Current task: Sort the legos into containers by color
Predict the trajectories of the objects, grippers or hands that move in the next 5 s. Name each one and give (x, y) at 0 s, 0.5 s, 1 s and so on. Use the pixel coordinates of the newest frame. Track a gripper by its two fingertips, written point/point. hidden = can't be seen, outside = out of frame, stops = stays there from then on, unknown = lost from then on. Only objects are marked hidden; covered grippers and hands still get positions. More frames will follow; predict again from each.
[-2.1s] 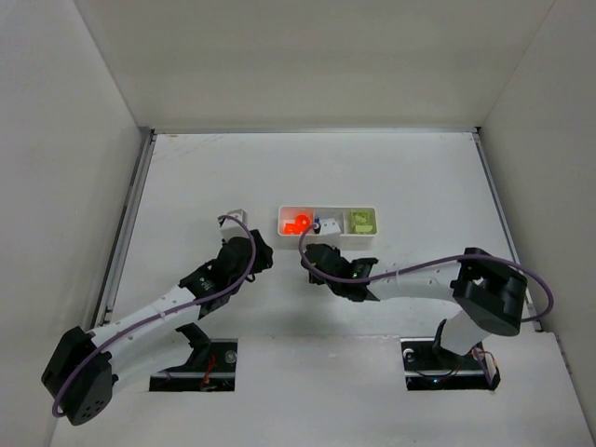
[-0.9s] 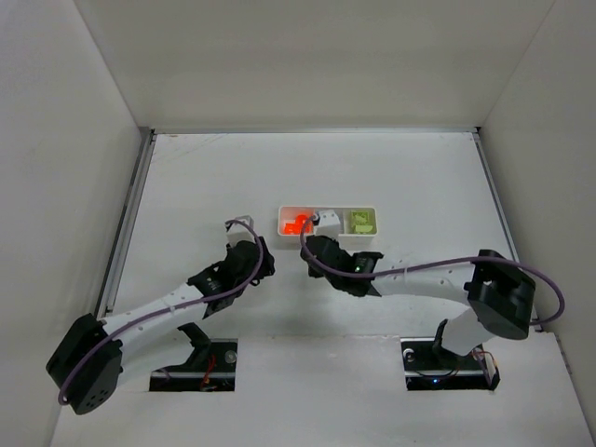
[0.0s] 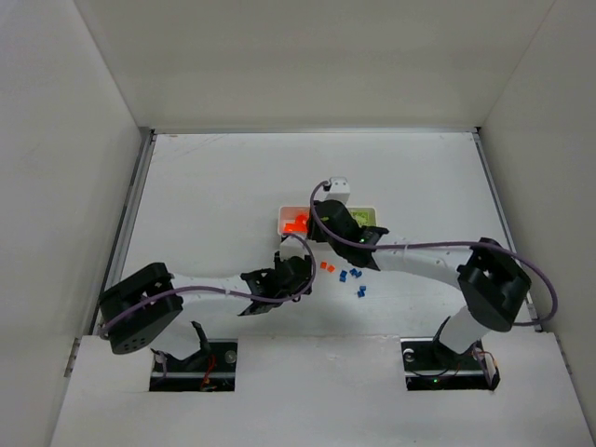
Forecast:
small orange lego: (331, 268) hidden hidden (331, 270) (331, 270) (330, 270) hidden (324, 266) (325, 255) hidden hidden
robot's left gripper: (297, 274)/(311, 277) (313, 267)/(326, 270) (319, 264)/(325, 266) (315, 260)/(321, 262) (298, 218)/(304, 218) (292, 218)/(304, 218) (287, 221)/(299, 221) (271, 244)/(284, 244) (276, 266)/(288, 267) stops
robot's right gripper: (309, 222)/(318, 222) (326, 233)/(336, 233) (332, 234)/(342, 234) (346, 234)/(355, 235) (339, 260)/(344, 260) (329, 273)/(338, 272) (328, 269)/(333, 268) (327, 261)/(329, 261) (312, 230)/(315, 230) (321, 255)/(328, 254) (323, 255)/(328, 254)

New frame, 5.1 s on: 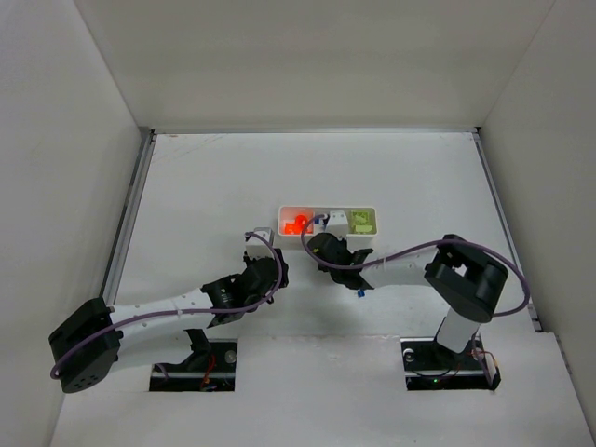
small blue lego: hidden hidden (343, 278) (343, 278) hidden hidden hidden hidden hidden (328, 230) (328, 230)
robot's left gripper: (274, 264)/(286, 264) (271, 261)/(283, 261) (281, 270)/(293, 272) (322, 283)/(335, 288) (338, 279)/(350, 285) (340, 278)/(345, 280) (324, 257)/(330, 259) (324, 223)/(330, 223) (314, 223)/(328, 224) (300, 245)/(314, 247) (306, 272)/(320, 276)
robot's right gripper: (323, 254)/(327, 254) (316, 255)/(319, 254) (305, 226)/(310, 225) (320, 223)/(327, 222) (361, 249)/(372, 251) (365, 262)/(377, 265) (355, 273)/(366, 275) (352, 270)/(362, 271) (353, 270)/(358, 270) (352, 263)/(356, 264) (334, 221)/(338, 221)

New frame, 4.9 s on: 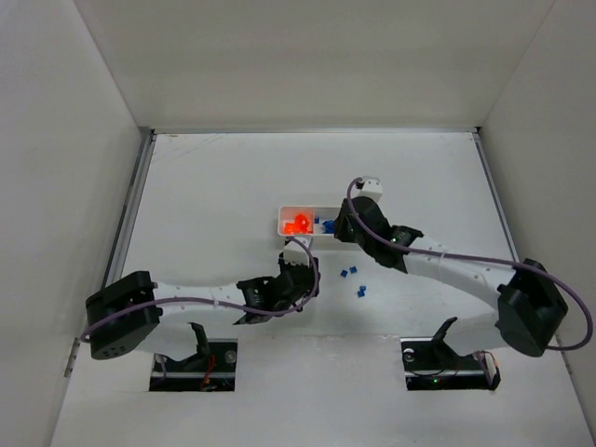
small blue lego: (344, 273) hidden hidden hidden (353, 269) hidden (346, 270) (347, 276) (350, 299) (353, 310) (354, 311)
robot's left gripper: (305, 271)/(319, 274) (322, 283)/(336, 288) (336, 277)/(350, 282) (338, 269)/(343, 271) (331, 243)/(336, 244) (324, 245)/(330, 246) (298, 233)/(306, 234) (295, 255)/(304, 256) (295, 256)/(305, 257) (295, 256)/(305, 258) (306, 268)/(315, 271)
robot's right gripper: (335, 223)/(339, 224) (329, 217)/(339, 217) (363, 248)/(371, 249) (366, 257)/(377, 260) (353, 268)/(366, 269) (350, 268)/(360, 268) (348, 267)/(350, 267) (337, 245)/(344, 245) (337, 275)/(348, 274) (341, 276)/(354, 276) (354, 260)/(366, 262)

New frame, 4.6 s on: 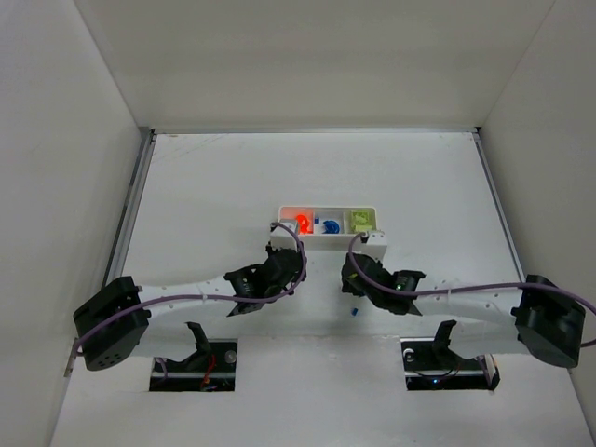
robot's left gripper: (295, 256)/(305, 258) (306, 270)/(316, 273) (312, 292)/(322, 297) (319, 304)/(333, 313) (323, 313)/(337, 324) (340, 318)/(355, 330) (348, 306)/(359, 315) (345, 299)/(349, 301) (322, 234)/(327, 235) (321, 219)/(326, 219) (322, 216)/(335, 217)
robot's right gripper: (344, 277)/(357, 277) (352, 258)/(364, 260) (349, 252)/(353, 252) (346, 248)/(349, 248) (332, 221)/(341, 222) (342, 221)/(350, 222) (358, 240)/(369, 242) (367, 259)/(372, 260) (361, 282)/(373, 284) (360, 284)/(371, 286) (360, 285)/(368, 286)

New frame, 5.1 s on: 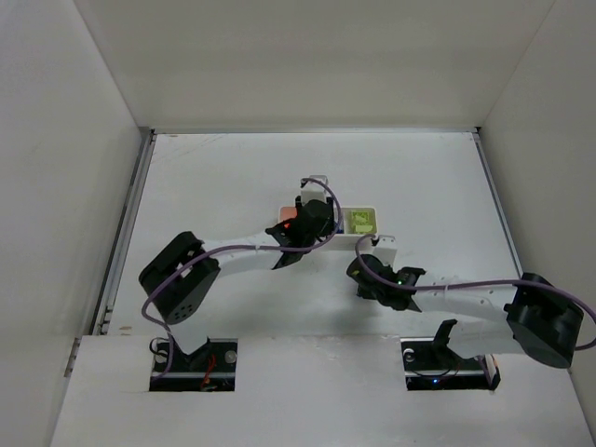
small blue lego: hidden hidden (360, 294) (360, 294) hidden hidden hidden hidden hidden hidden (320, 233)
robot's left gripper: (318, 215)/(331, 216) (298, 238)/(312, 239) (316, 289)/(334, 297) (338, 304)/(358, 317) (352, 294)/(370, 306) (356, 289)/(366, 295) (358, 291)/(364, 296) (348, 273)/(355, 277) (327, 213)/(334, 214) (319, 214)/(339, 217) (263, 219)/(299, 217)
robot's right gripper: (361, 285)/(366, 286) (355, 267)/(359, 267) (332, 213)/(335, 214) (319, 210)/(332, 211) (339, 222)/(353, 223) (360, 226)/(373, 228) (367, 226)/(380, 228) (376, 229)/(388, 233) (383, 234)/(395, 238) (384, 234)/(396, 239) (393, 229)/(418, 241)

